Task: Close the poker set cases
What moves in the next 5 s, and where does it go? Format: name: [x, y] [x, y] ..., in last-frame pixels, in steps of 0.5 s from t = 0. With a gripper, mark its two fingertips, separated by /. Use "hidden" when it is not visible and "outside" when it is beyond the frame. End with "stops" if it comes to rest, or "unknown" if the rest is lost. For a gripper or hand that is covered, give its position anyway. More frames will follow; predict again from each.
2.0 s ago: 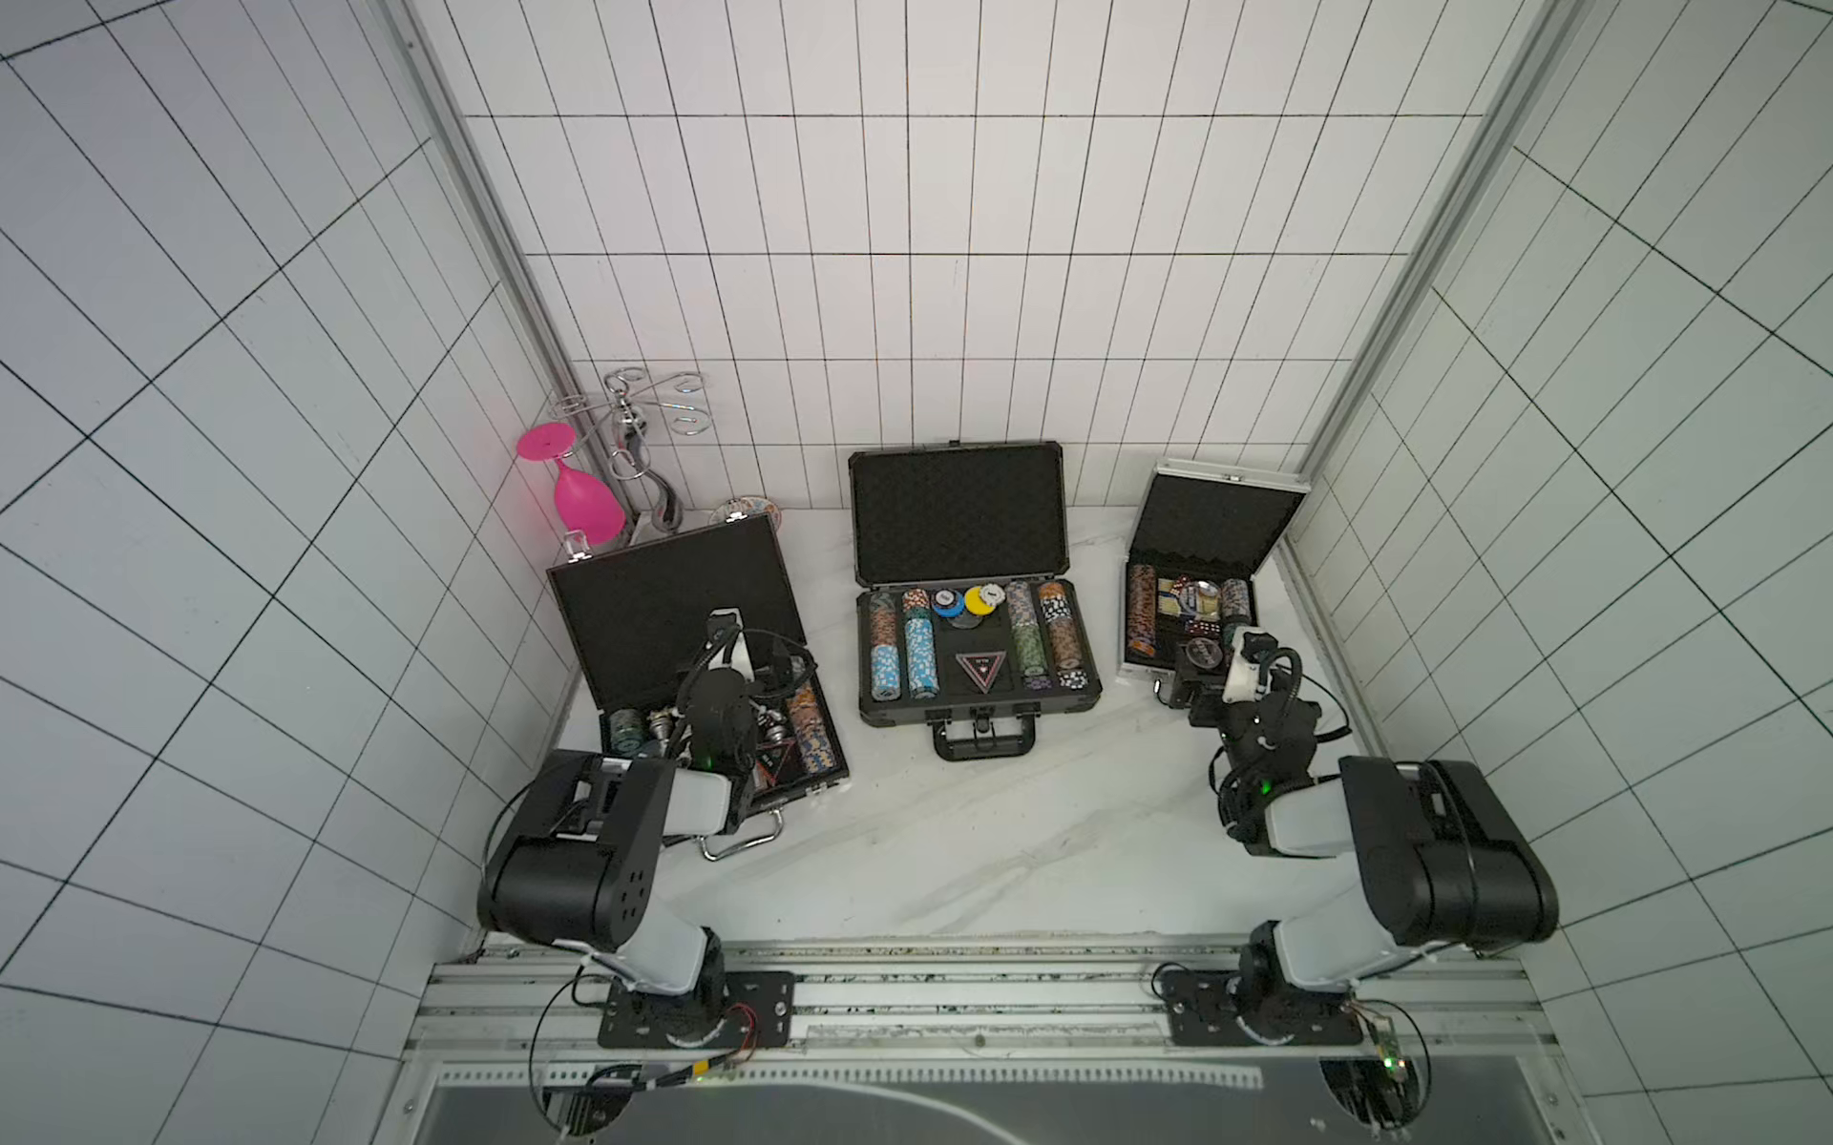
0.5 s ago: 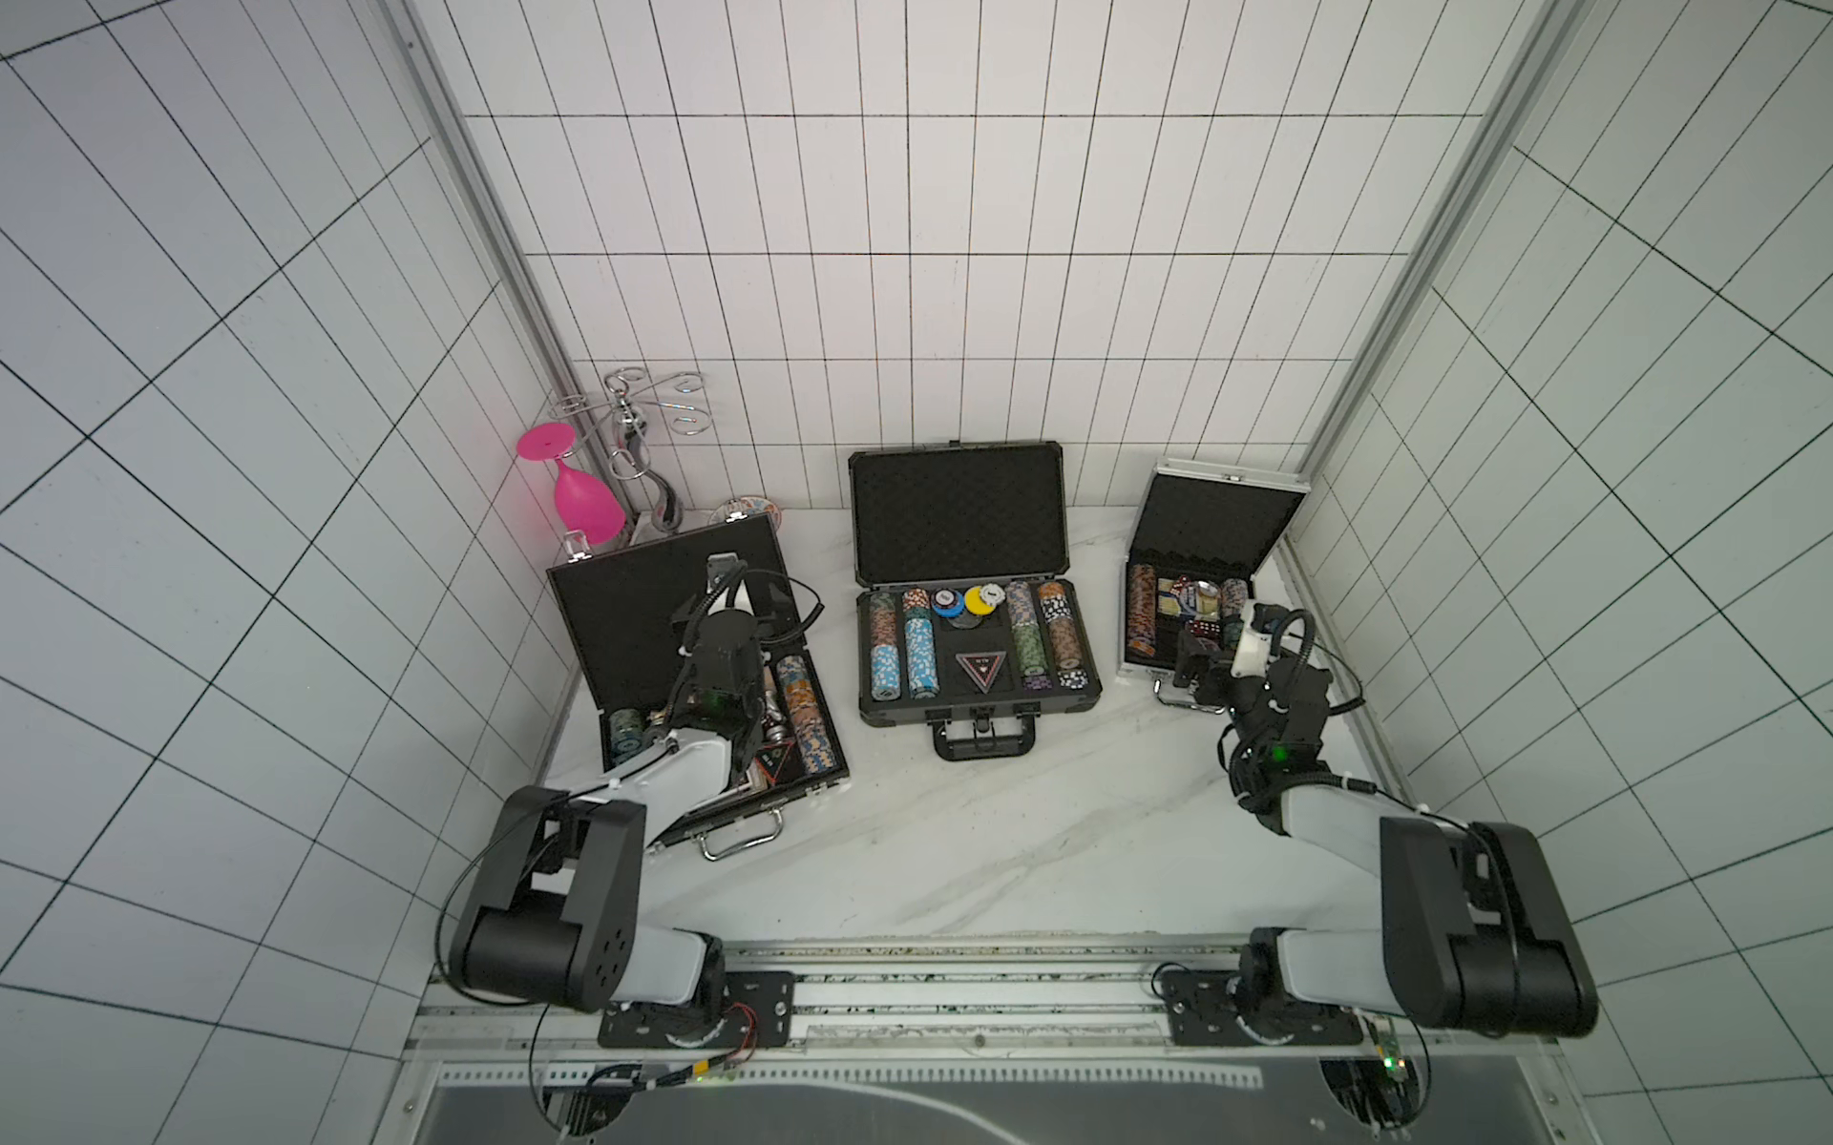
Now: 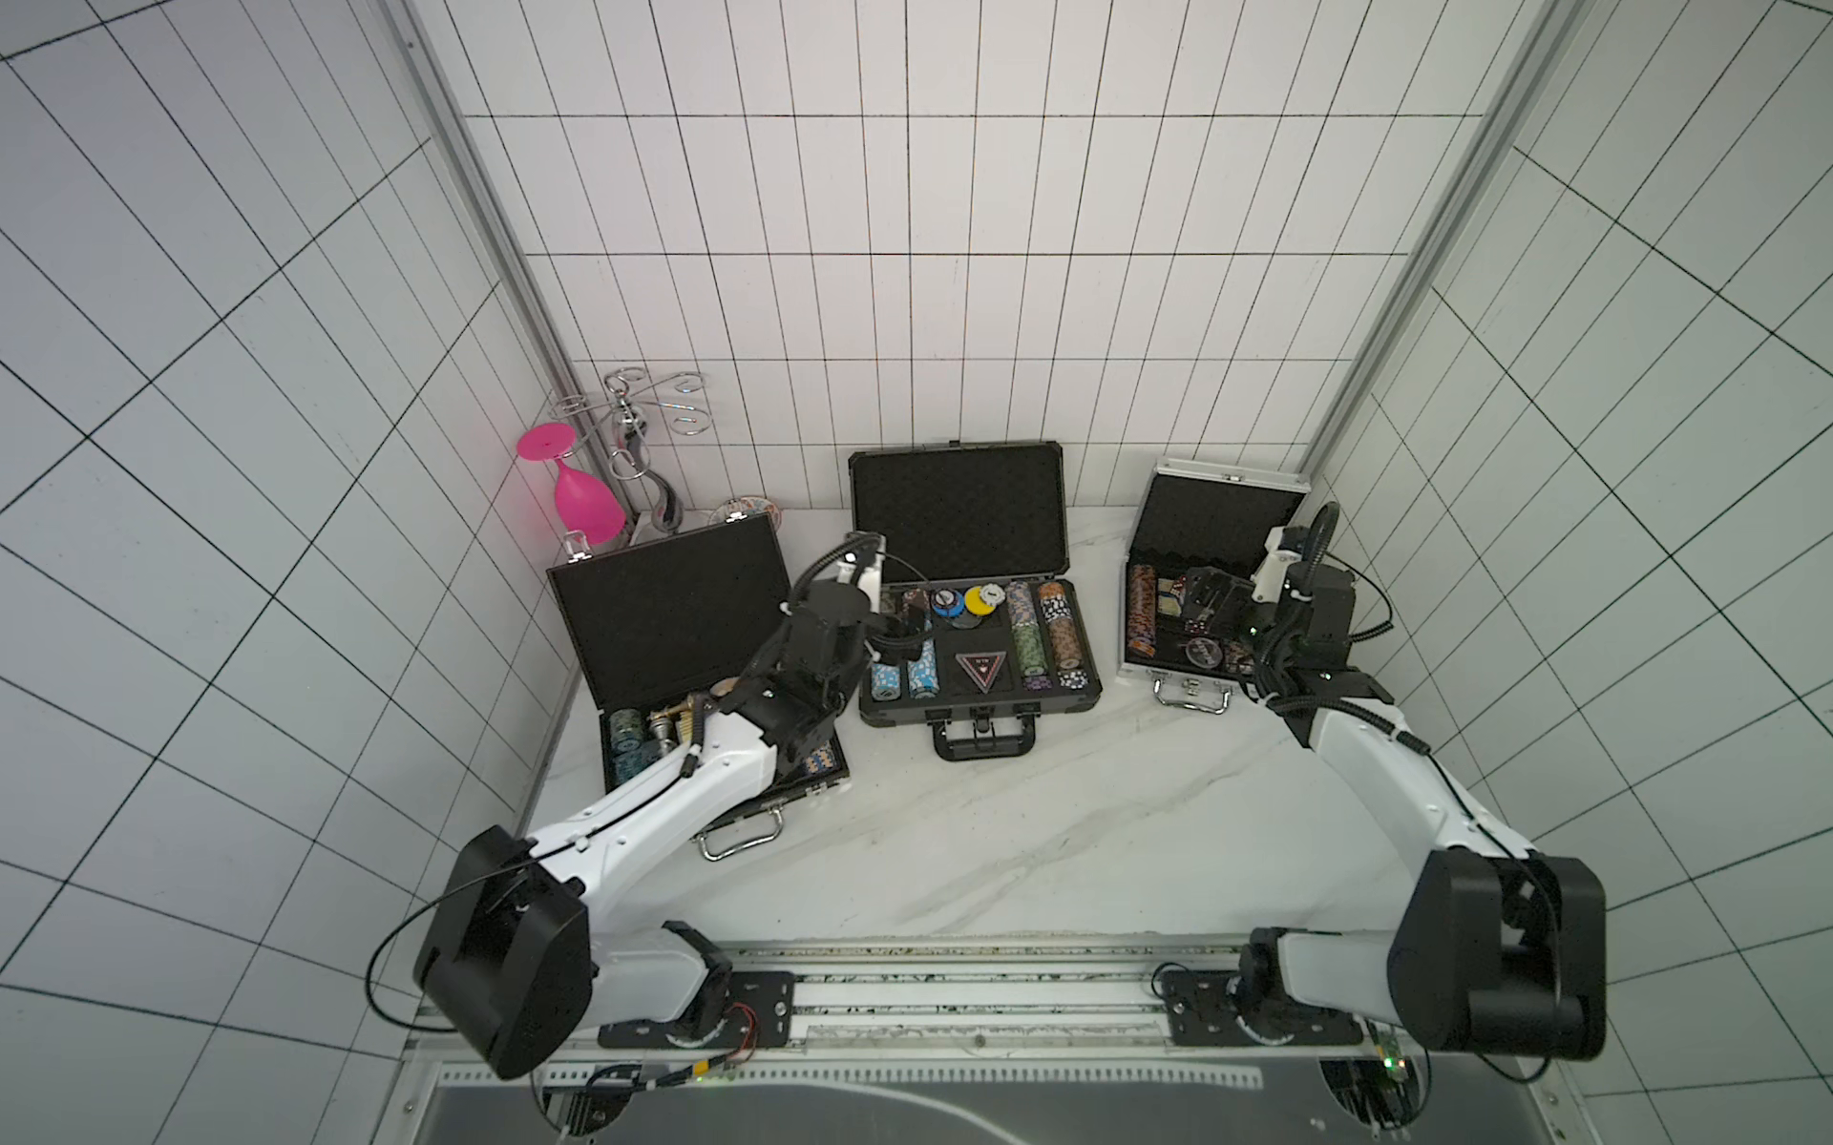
small silver poker case: [1203, 584] [1203, 584] [1203, 584] [1203, 584] [1203, 584] [1203, 584] [1201, 582] [1200, 588] [1200, 600] [1198, 613] [1202, 639]
left gripper: [905, 630]/[916, 647] [1011, 690]/[1011, 713] [1013, 688]/[1013, 711] [1014, 689]/[1014, 712] [1012, 690]/[1012, 713] [1008, 690]/[1008, 713] [1008, 690]/[1008, 713] [1027, 671]/[1027, 694] [1063, 629]/[1063, 652] [1106, 552]/[1106, 575] [1132, 569]/[1134, 590]
right gripper: [1186, 613]/[1203, 593] [1226, 552]/[1240, 532] [1257, 512]/[1274, 494] [1268, 486]/[1285, 471] [1269, 479]/[1286, 464] [1269, 475]/[1286, 461] [1265, 479]/[1282, 465] [1266, 494]/[1281, 479] [1272, 518]/[1283, 501] [1272, 541]/[1284, 524] [1277, 584]/[1288, 567]

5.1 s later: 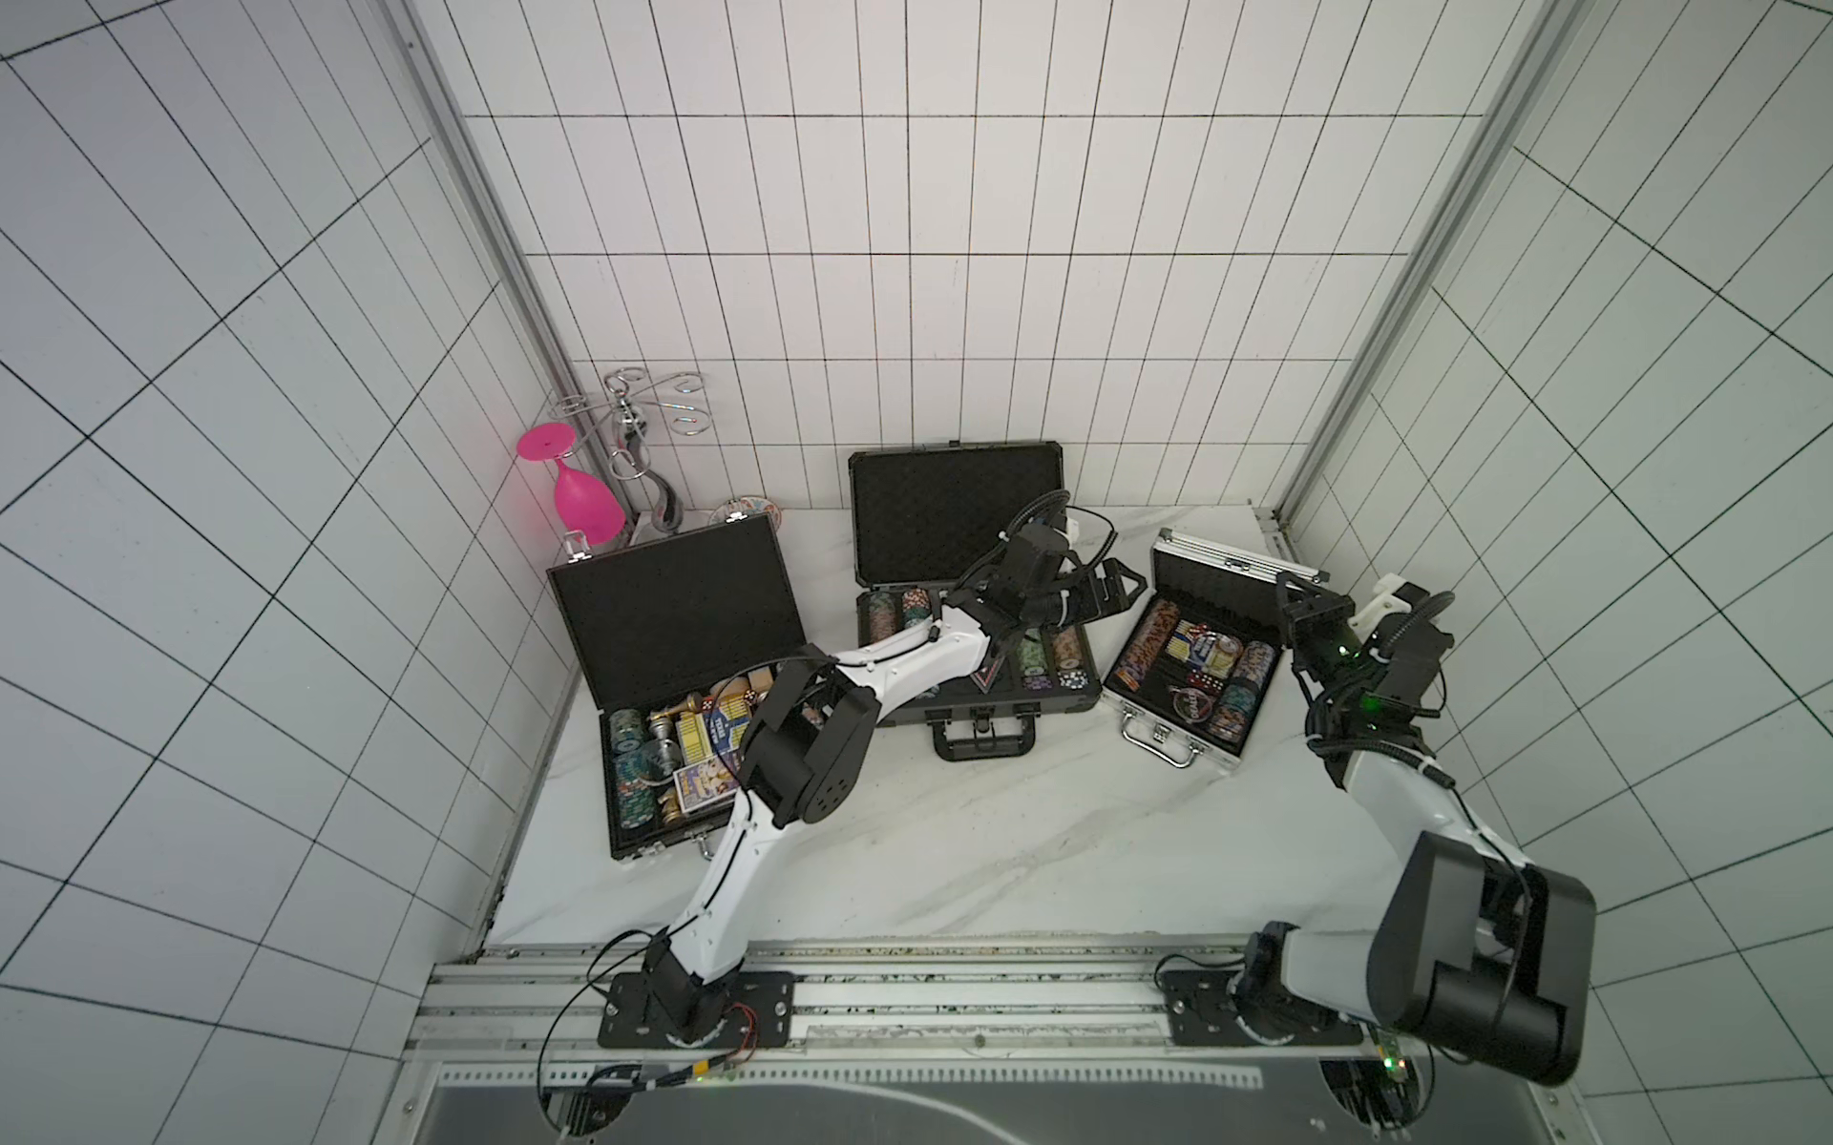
small silver poker case: [1203, 644] [1230, 668] [1234, 675] [1216, 679] stops
left gripper: [1137, 572]/[1140, 593] [1140, 572]/[1143, 593] [1151, 567]/[1153, 590] [1168, 569]/[1167, 592] [1178, 593]/[1172, 616] [1165, 650]/[1159, 673] [1157, 655]/[1152, 675] [1154, 669]/[1149, 689] [1119, 662]/[1114, 684] [1082, 655]/[1076, 677] [1056, 649]/[1050, 672]
right gripper: [1277, 593]/[1289, 575] [1318, 619]/[1329, 602] [1307, 635]/[1318, 617] [1267, 654]/[1278, 637] [1236, 704]/[1248, 687] [1230, 725]/[1242, 708] [1242, 732]/[1254, 715] [1251, 752]/[1263, 734] [1209, 709]/[1222, 693] [1164, 661]/[1178, 648] [1124, 631]/[1139, 620]

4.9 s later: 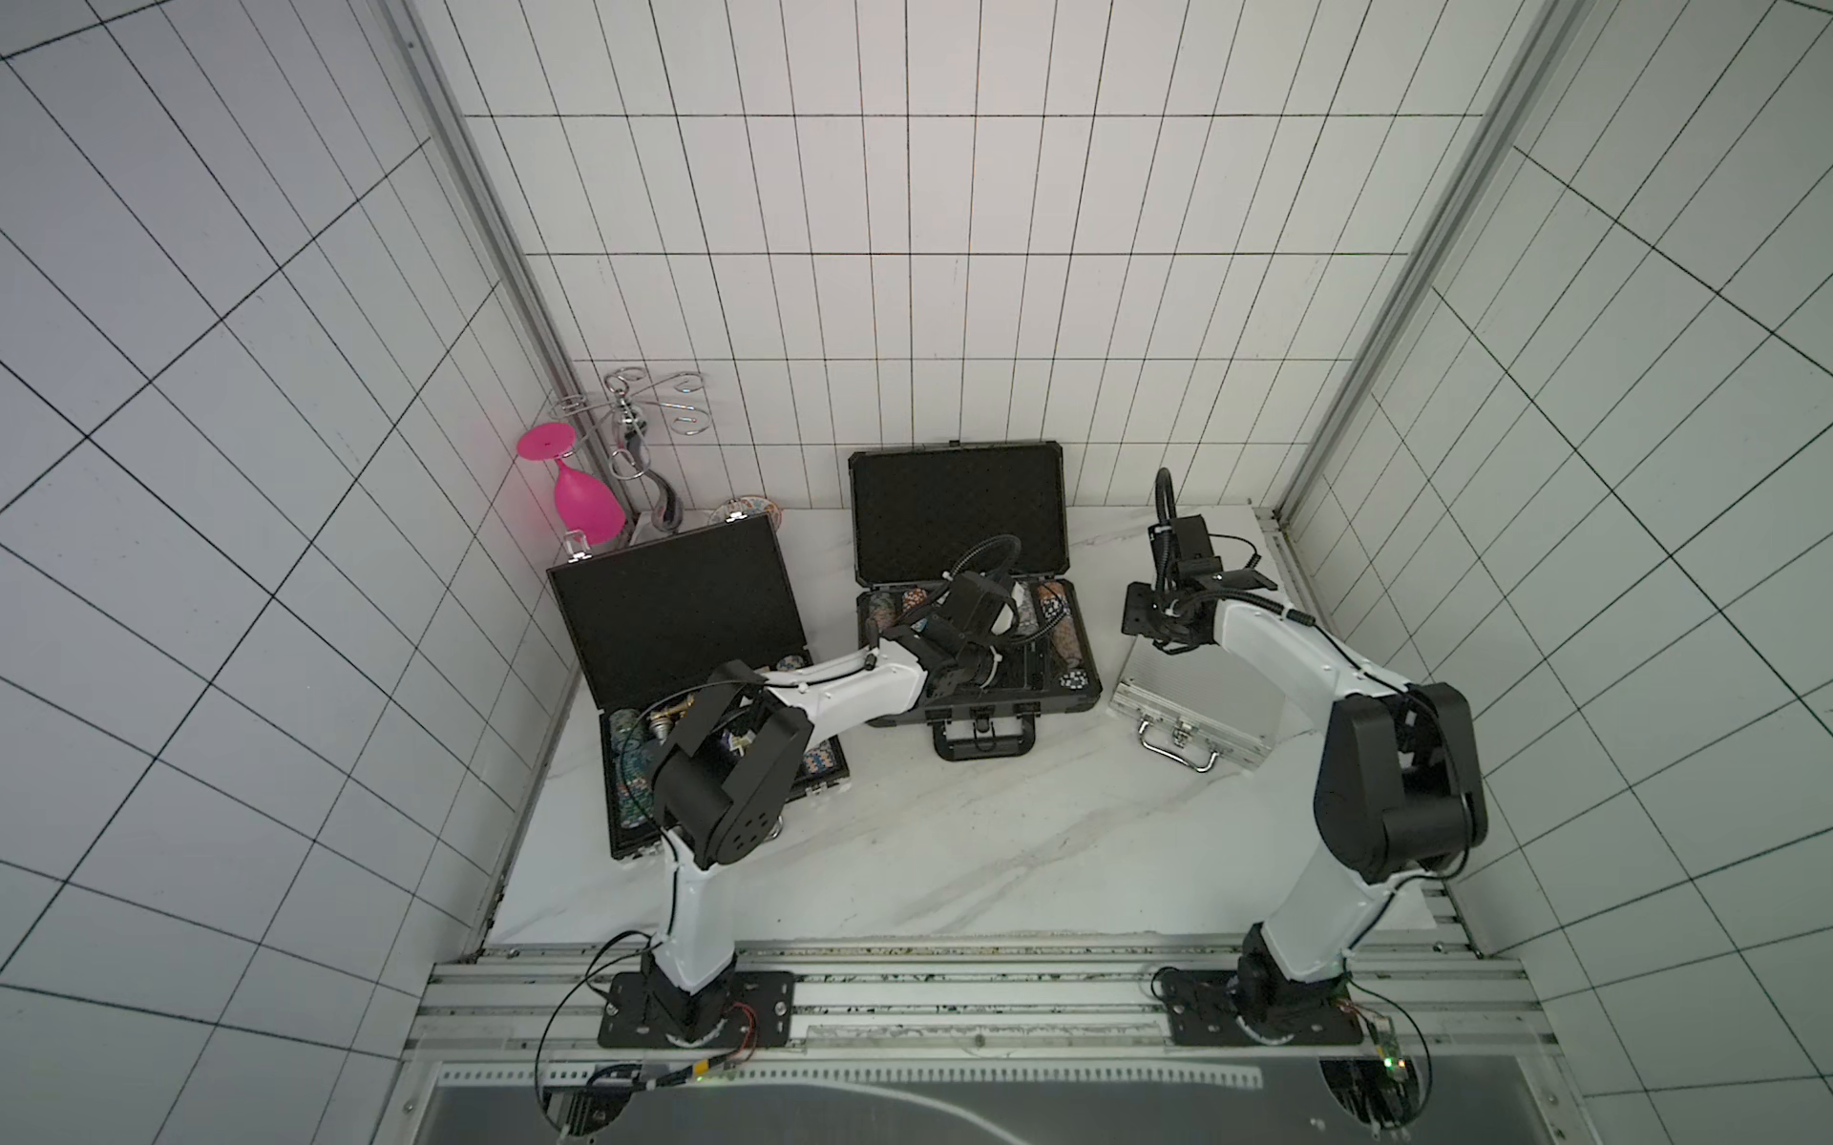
left gripper: [1057, 650]/[1051, 673] [1047, 647]/[1042, 670] [1049, 646]/[1043, 669] [1065, 642]/[1059, 665] [1128, 662]/[1122, 682] [1168, 685]/[1158, 705] [1167, 690]/[1156, 710] [1151, 693]/[1141, 713] [1147, 693]/[1137, 713] [1150, 706]/[1139, 726] [1137, 715]/[1126, 735]
right gripper: [1126, 630]/[1140, 618] [1116, 642]/[1130, 633] [1115, 652]/[1129, 643] [1119, 676]/[1133, 665] [1191, 663]/[1205, 647] [1259, 693]/[1271, 678] [1262, 724]/[1274, 708] [1250, 741]/[1262, 724] [1238, 747]/[1250, 729] [1228, 733]/[1240, 716] [1217, 715]/[1229, 698]

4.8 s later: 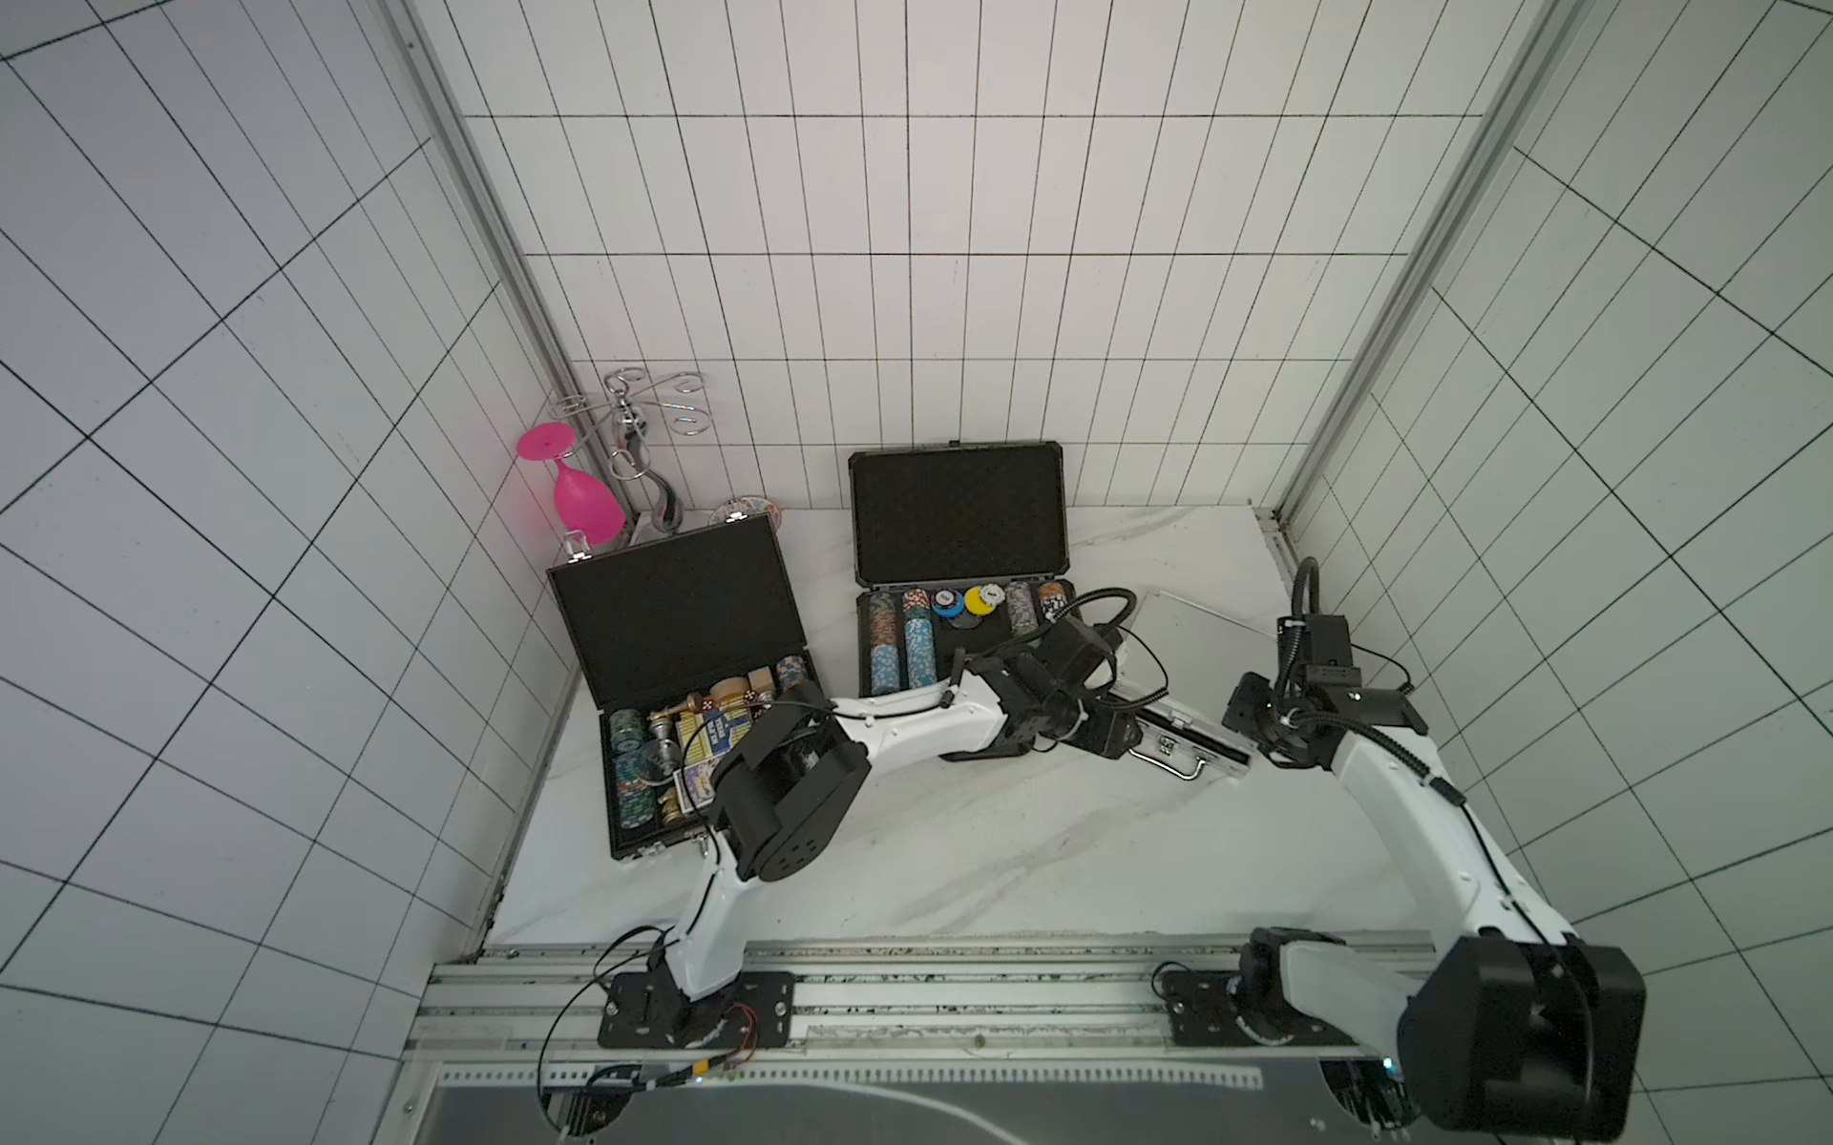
left gripper: [1140, 730]/[1128, 750] [1133, 692]/[1123, 712] [1136, 673]/[1127, 693] [1154, 688]/[1145, 708] [1170, 735]/[1158, 755] [1186, 781]/[1171, 801] [1216, 762]/[1202, 781] stops

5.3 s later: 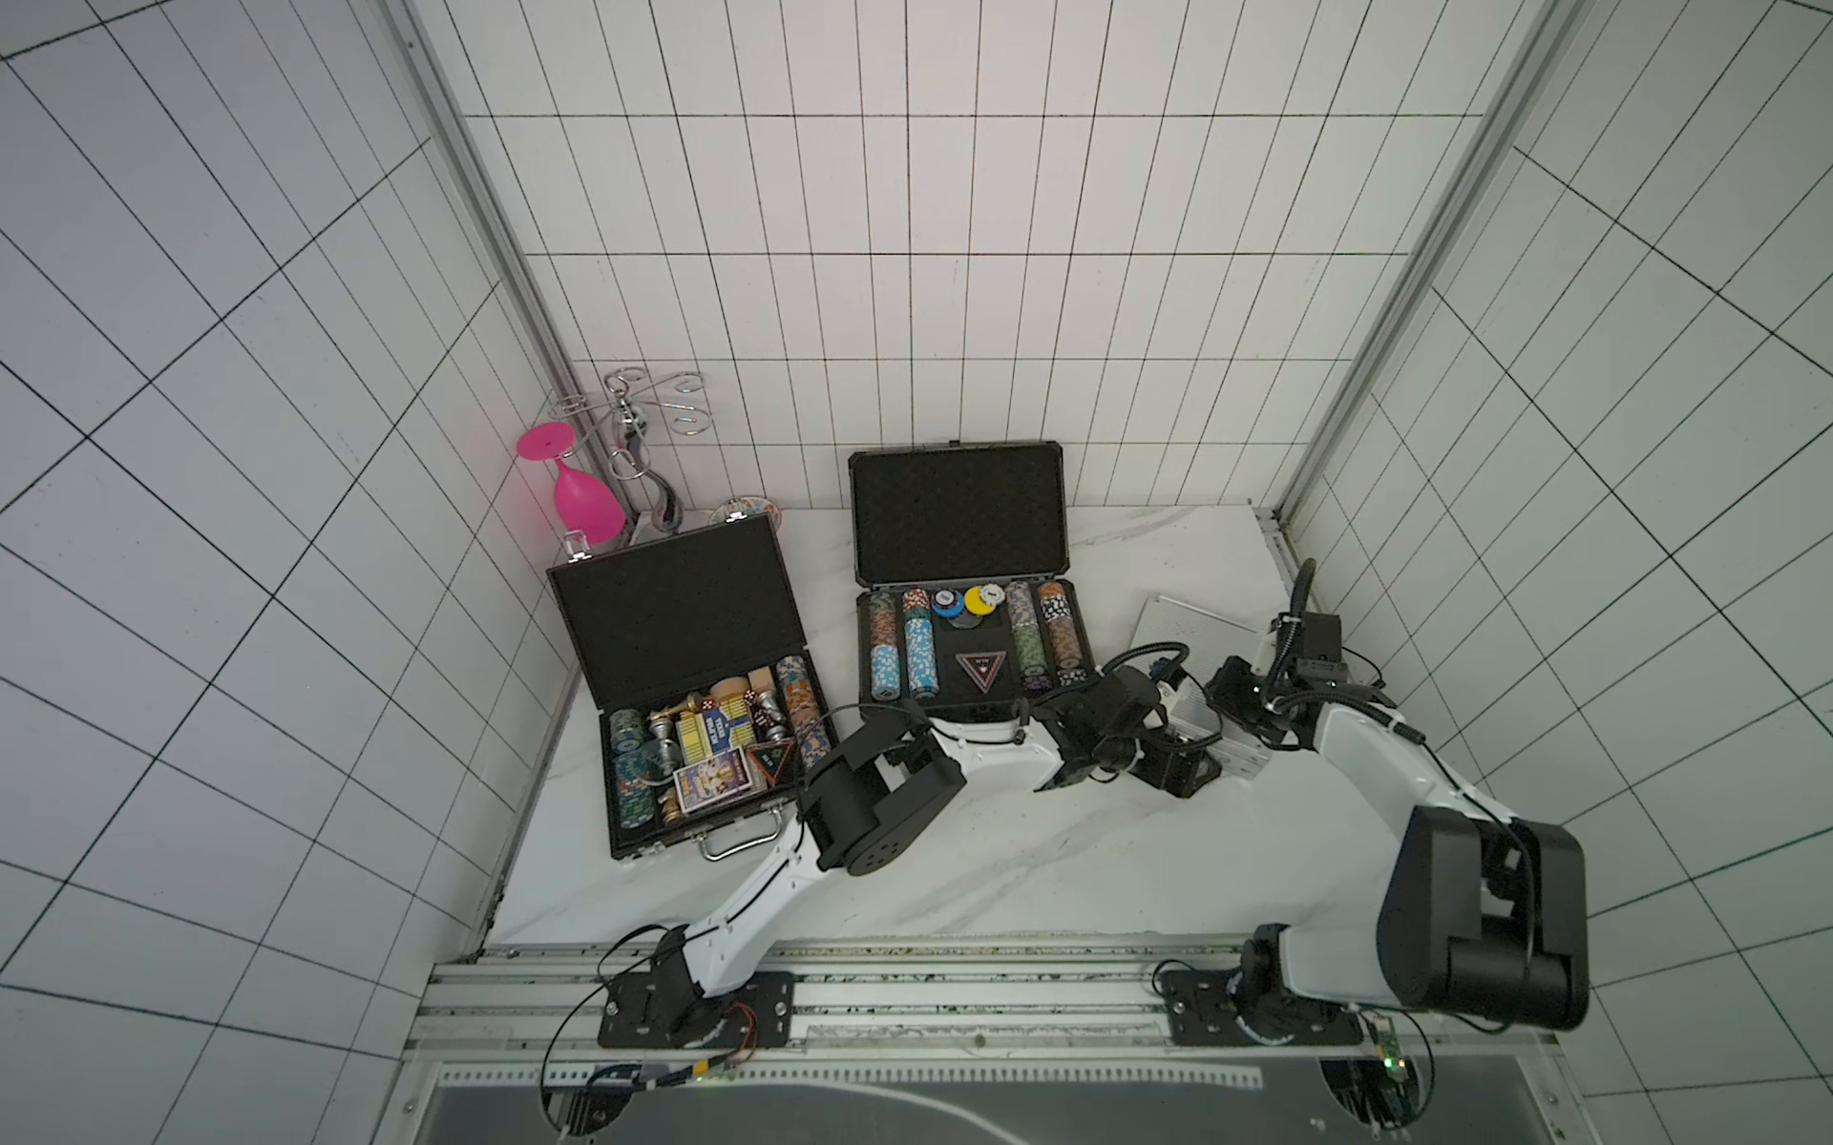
left gripper: [1220, 767]/[1206, 784] [1214, 761]/[1200, 779] [1212, 762]/[1198, 780] [1210, 763]/[1196, 781] [1205, 763]/[1191, 780] [1185, 757]/[1172, 775] [1166, 751]/[1154, 770] [1155, 746]/[1144, 766] stops

